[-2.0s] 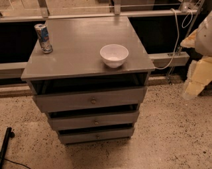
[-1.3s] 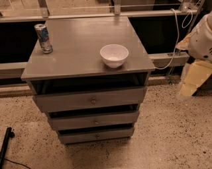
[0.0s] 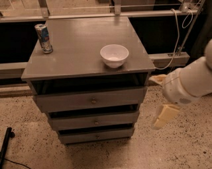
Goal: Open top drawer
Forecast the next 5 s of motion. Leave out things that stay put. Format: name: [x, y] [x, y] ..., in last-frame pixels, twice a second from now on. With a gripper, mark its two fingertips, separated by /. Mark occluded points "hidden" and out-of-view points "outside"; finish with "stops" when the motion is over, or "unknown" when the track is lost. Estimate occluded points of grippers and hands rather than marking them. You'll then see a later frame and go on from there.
robot gripper with yellow fingers: [149, 79]/[154, 128] [129, 91]/[140, 140] [123, 98]/[136, 145] [119, 94]/[130, 138] [117, 88]/[130, 128] [122, 84]/[133, 121] [123, 80]/[131, 115] [120, 80]/[125, 113] [119, 82]/[123, 110] [119, 84]/[121, 107] [119, 86]/[121, 107]

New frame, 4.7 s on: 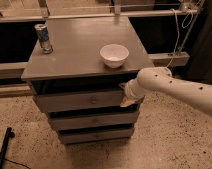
gray wooden drawer: [90, 90] [90, 91] [90, 93] [90, 94] [90, 94] [90, 94] [91, 96] [91, 99] [91, 101] stops
robot gripper with yellow fingers: [119, 85]/[121, 106] [119, 87]/[121, 108] [120, 89]/[122, 108] [120, 87]/[125, 115] [120, 85]/[126, 117] [119, 86]/[124, 116] [120, 92]/[123, 114] [120, 98]/[123, 114] [119, 97]/[125, 119] [119, 92]/[128, 123] [117, 95]/[127, 127]

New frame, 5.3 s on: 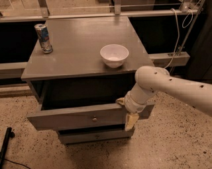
gray wooden drawer: [91, 101] [91, 105] [91, 107] [92, 109] [92, 111] stops
robot gripper with yellow fingers: [116, 101]/[126, 130] [116, 108]/[123, 128] [117, 112]/[122, 126] [116, 102]/[129, 129] [115, 92]/[136, 132] [113, 86]/[126, 117] [112, 91]/[116, 107] [111, 102]/[113, 107] [109, 107]/[109, 109] [105, 110]/[106, 112] [101, 114]/[102, 117]

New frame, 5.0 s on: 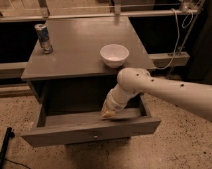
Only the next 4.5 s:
gray wooden drawer: [92, 111] [92, 112] [92, 113] [92, 114] [92, 115] [92, 115] [92, 116] stops
robot gripper with yellow fingers: [101, 114]/[102, 117] [99, 119]/[101, 121] [98, 121]/[99, 123] [96, 122]/[98, 124] [95, 122]/[96, 125] [96, 124]/[98, 127] [97, 125]/[99, 129] [98, 126]/[100, 129] [99, 125]/[101, 128] [106, 113]/[108, 116]

